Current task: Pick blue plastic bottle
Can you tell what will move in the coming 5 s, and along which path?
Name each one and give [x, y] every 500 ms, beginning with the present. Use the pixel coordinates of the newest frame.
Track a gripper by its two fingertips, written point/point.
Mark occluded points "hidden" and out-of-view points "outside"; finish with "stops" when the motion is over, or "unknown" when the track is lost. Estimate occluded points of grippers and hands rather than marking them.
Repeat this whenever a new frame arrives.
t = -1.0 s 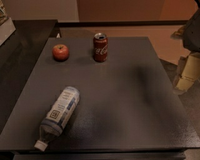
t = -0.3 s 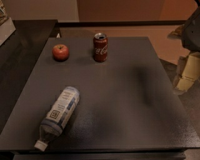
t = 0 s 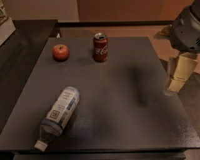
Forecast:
blue-labeled plastic bottle: [59, 116] [59, 116] [59, 116] [59, 116] [59, 116] [59, 116] [59, 116] [60, 116] [62, 119] [63, 116] [61, 102]
robot gripper: [169, 93]/[155, 37] [148, 96]/[127, 37] [124, 100]/[93, 41] [103, 106]/[63, 51] [91, 116]/[43, 69] [85, 124]/[32, 84] [88, 129]/[37, 93] [87, 130]/[43, 102] [75, 126]/[53, 112] [72, 122]/[54, 109] [71, 107]/[52, 93]

